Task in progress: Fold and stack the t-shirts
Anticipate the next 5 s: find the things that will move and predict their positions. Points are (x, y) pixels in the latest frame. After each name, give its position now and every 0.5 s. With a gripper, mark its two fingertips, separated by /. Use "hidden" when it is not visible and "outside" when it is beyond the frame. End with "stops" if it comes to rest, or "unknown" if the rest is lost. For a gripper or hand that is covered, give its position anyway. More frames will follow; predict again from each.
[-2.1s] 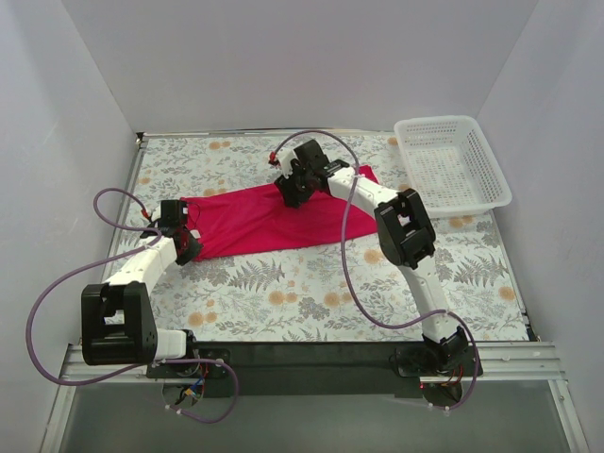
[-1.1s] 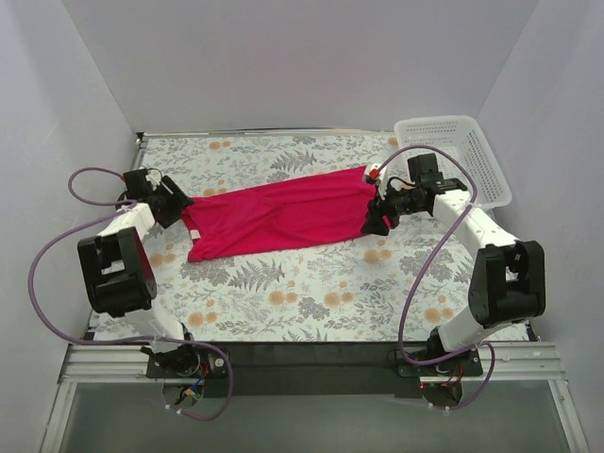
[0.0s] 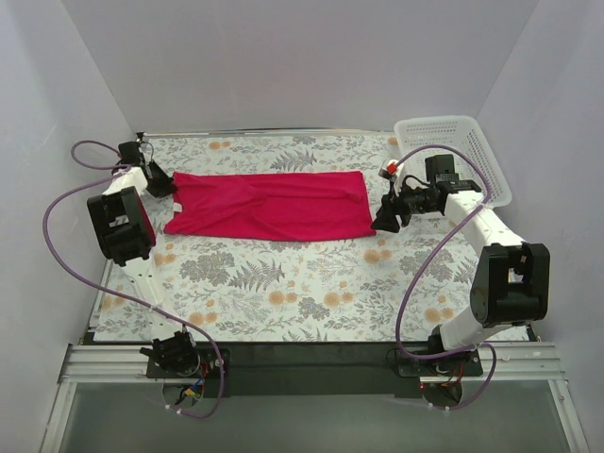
red t-shirt: (271, 206) (271, 206) (271, 206) (271, 206) (271, 206) (269, 205) (270, 212) (272, 220) stops
robot's left gripper: (175, 191)/(177, 188) (157, 172)/(170, 159) (184, 243)/(192, 225) (179, 242)/(184, 224) (173, 233)/(175, 226) (171, 224)/(173, 220) (172, 206)/(173, 203) (178, 193)/(180, 188) (169, 180)/(179, 165) (180, 203)/(189, 186) (220, 249)/(226, 232)
robot's right gripper: (371, 226)/(376, 215) (365, 225)/(371, 213) (351, 225)/(355, 207) (357, 237)/(358, 219) (365, 238)/(363, 219) (362, 244)/(360, 230) (365, 256)/(364, 253) (342, 297)/(340, 291) (330, 303)/(325, 285) (351, 230)/(358, 220) (357, 238)/(364, 231)

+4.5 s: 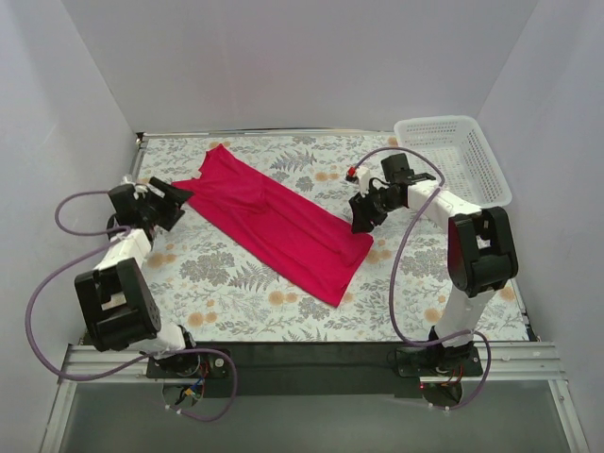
red t-shirt: (273, 223) (273, 223) (273, 223) (273, 223) (270, 227) (265, 234) (264, 236) (264, 236) (264, 236) (275, 237) (301, 241)
robot's left gripper: (184, 210)/(193, 192) (222, 251)/(229, 234) (276, 281)/(286, 265) (321, 297)/(331, 290) (315, 304)/(317, 303) (279, 325)/(285, 321) (257, 298)/(275, 285) (241, 273)/(262, 257) (238, 269)/(259, 252) (236, 267)/(258, 251) (240, 262)/(263, 247)
robot's right gripper: (351, 231)/(359, 222) (357, 239)/(365, 232) (360, 238)/(367, 233) (376, 218)/(385, 210) (375, 222)/(383, 215) (367, 225)/(375, 218) (300, 201)/(309, 195) (281, 201)/(292, 198) (279, 204)/(283, 203) (290, 201)/(292, 201) (332, 211)/(333, 211)

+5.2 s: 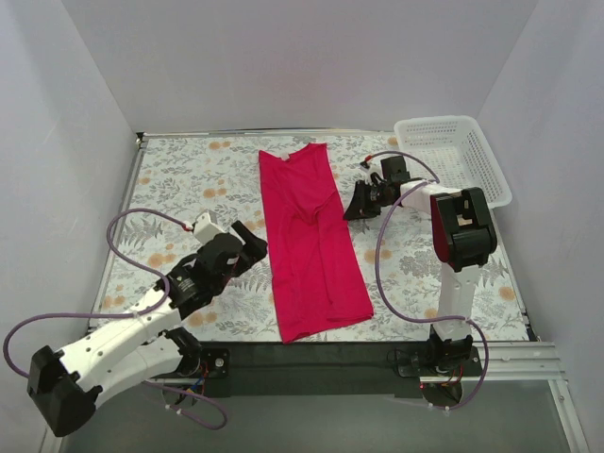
red t-shirt: (311, 243) (311, 243) (311, 243) (307, 238) (301, 233) (301, 233) (301, 233) (301, 233) (301, 233) (301, 233) (299, 225)
robot's left gripper: (242, 256)/(264, 241) (252, 215)/(265, 205) (258, 178)/(266, 171) (254, 166)/(255, 164) (233, 163)/(244, 155) (233, 182)/(258, 199) (295, 289)/(302, 314) (281, 306)/(286, 330) (286, 309)/(289, 321) (288, 316)/(289, 321) (288, 312)/(289, 315)
robot's right gripper: (342, 217)/(347, 218) (354, 212)/(364, 207) (355, 219)/(362, 209) (362, 216)/(369, 207) (362, 224)/(368, 212) (359, 282)/(351, 247) (365, 307)/(351, 275) (367, 306)/(354, 276) (361, 310)/(348, 285) (354, 309)/(348, 298) (346, 293)/(345, 290)

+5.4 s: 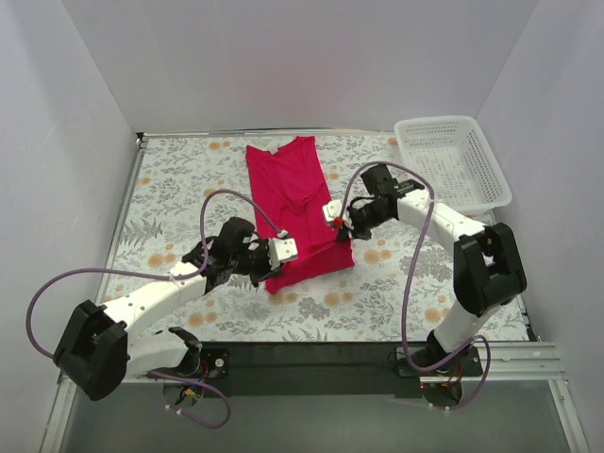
red t-shirt: (297, 215) (294, 201) (293, 197) (293, 197) (293, 197) (293, 197) (293, 197) (296, 210) (299, 225) (300, 230) (295, 219)
robot's left gripper: (283, 272)/(283, 275) (273, 215)/(274, 218) (270, 200)/(271, 203) (266, 195)/(270, 203) (251, 169)/(267, 183) (271, 244)/(278, 269) (270, 238)/(275, 262) (271, 243)/(272, 249) (276, 258)/(276, 261) (285, 292)/(285, 296) (268, 232)/(269, 235)
robot's right gripper: (337, 242)/(336, 240) (320, 203)/(320, 201) (321, 189)/(321, 187) (319, 190)/(323, 177) (322, 187)/(330, 171) (344, 250)/(336, 230) (338, 251)/(332, 235) (336, 243)/(333, 234) (339, 246)/(339, 244) (351, 265)/(350, 263) (322, 205)/(321, 203)

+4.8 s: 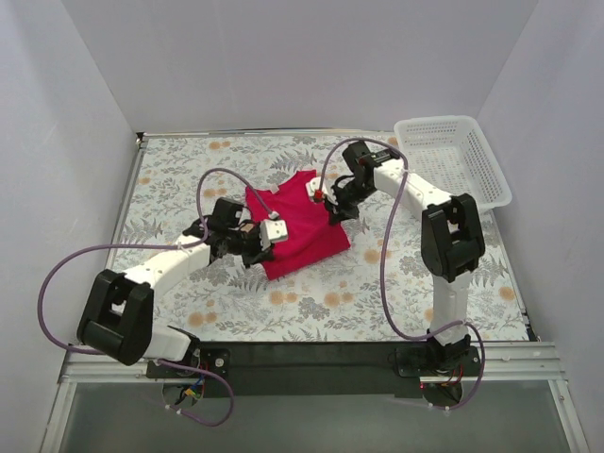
red t-shirt: (297, 225) (293, 210) (288, 202) (288, 201) (288, 201) (288, 200) stops
robot's left gripper: (274, 257)/(275, 261) (258, 206)/(260, 209) (253, 186)/(255, 189) (238, 174)/(250, 184) (230, 160)/(251, 168) (261, 189)/(276, 188) (255, 180)/(270, 176) (242, 161)/(258, 158) (263, 198)/(274, 194) (265, 216)/(275, 210) (251, 195)/(268, 190)
robot's right gripper: (330, 225)/(330, 223) (313, 178)/(313, 176) (308, 169)/(308, 167) (305, 164)/(319, 152) (301, 177)/(308, 166) (298, 184)/(299, 183) (306, 200)/(307, 199) (313, 173)/(315, 172) (298, 177)/(299, 177) (310, 163)/(311, 163) (318, 162)/(324, 162)

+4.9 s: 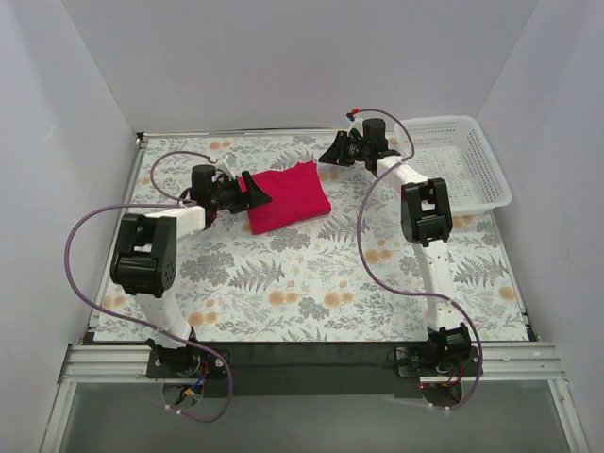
red t-shirt: (285, 196) (285, 196) (264, 194) (243, 192) (204, 190) (173, 189) stops
robot's left gripper: (256, 203)/(271, 199) (244, 211)/(259, 199) (254, 210)/(262, 202) (231, 202)/(234, 201) (166, 198)/(170, 197) (130, 189)/(154, 185) (135, 160)/(158, 150) (202, 208)/(211, 201) (208, 213)/(216, 206) (186, 187)/(210, 175) (213, 216)/(236, 211)
robot's right gripper: (319, 159)/(323, 160) (325, 180)/(333, 171) (345, 218)/(352, 208) (352, 219)/(360, 208) (350, 220)/(357, 209) (351, 219)/(358, 208) (352, 220)/(359, 209) (353, 220)/(359, 208) (353, 219)/(360, 208) (365, 220)/(376, 205) (416, 211)/(453, 198)

